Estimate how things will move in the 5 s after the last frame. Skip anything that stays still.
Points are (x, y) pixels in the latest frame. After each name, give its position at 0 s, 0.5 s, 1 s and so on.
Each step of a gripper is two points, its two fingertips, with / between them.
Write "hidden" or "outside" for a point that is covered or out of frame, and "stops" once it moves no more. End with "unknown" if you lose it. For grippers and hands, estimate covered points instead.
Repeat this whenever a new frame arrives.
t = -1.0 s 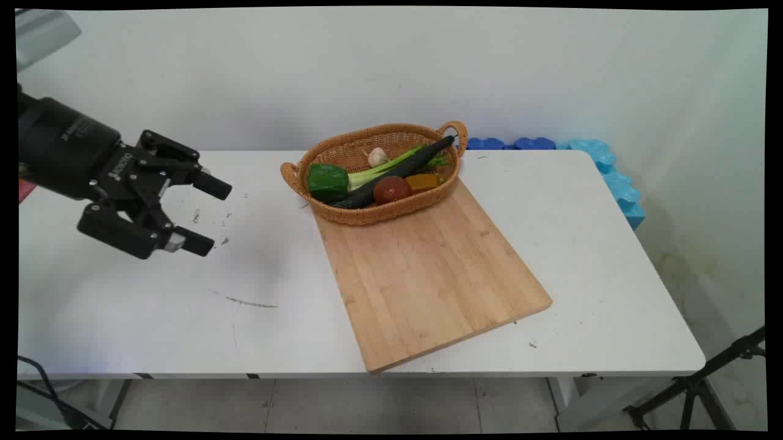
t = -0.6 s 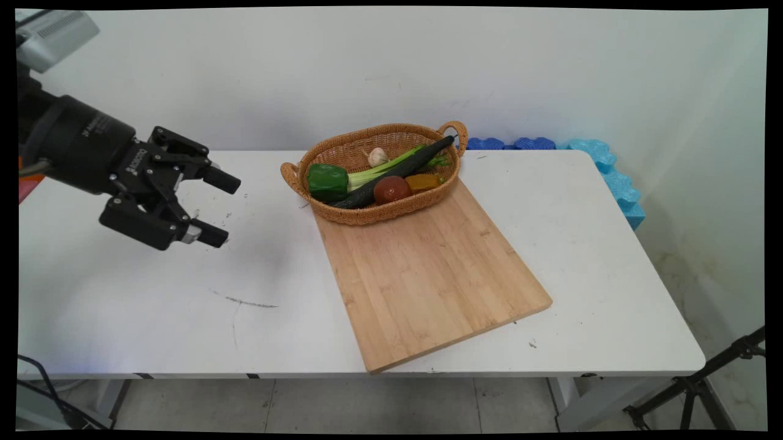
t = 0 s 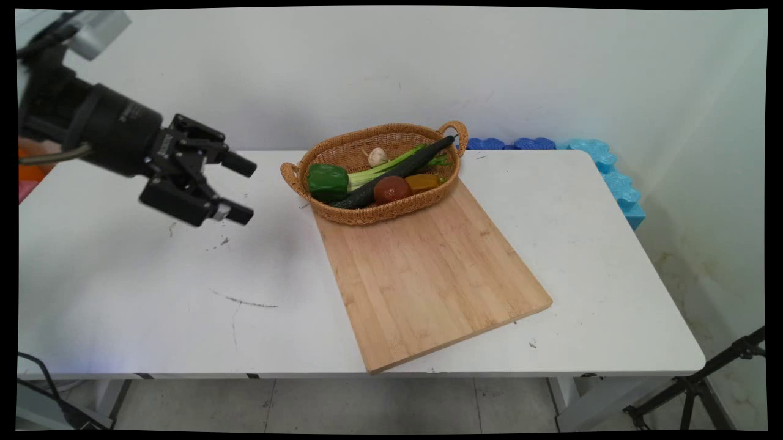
black two-finger gripper: (250, 218)/(253, 170) (286, 180)/(277, 141) (313, 150)/(297, 118) (334, 128)/(314, 101) (344, 127)/(327, 105) (357, 138)/(345, 125) (387, 157)/(373, 143) (409, 171)/(394, 155) (420, 177)/(404, 158) (426, 180)/(410, 160) (428, 178)/(415, 162)

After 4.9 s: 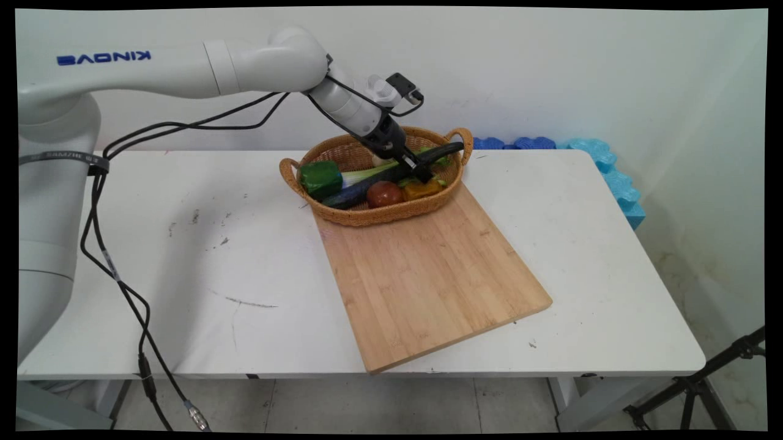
long dark green cucumber: (390, 175) (386, 162) (384, 151) (383, 140) (367, 143) (363, 147) (373, 141) (376, 145) (371, 195) (366, 244) (387, 268)
green bell pepper: (321, 178) (318, 173) (316, 168) (313, 164) (340, 155) stops
red tomato: (384, 197) (380, 193) (374, 189) (367, 184) (354, 194) (345, 198) (344, 198) (344, 198) hidden hidden hidden
yellow pepper: (423, 189) (421, 186) (413, 182) (404, 178) (387, 202) (378, 207) stops
small white mushroom: (380, 158) (384, 154) (390, 151) (396, 148) (404, 162) (404, 167) (404, 167) (404, 167) (404, 167) (404, 167) hidden
black two-finger gripper: (428, 180)/(415, 164) (427, 166)/(415, 151) (421, 157)/(410, 142) (415, 148)/(404, 133) (404, 152)/(393, 136) (401, 159)/(390, 143) (408, 154)/(397, 138) (412, 161)/(401, 145) (411, 214)/(402, 195) (410, 267)/(403, 246) (431, 291)/(421, 269)

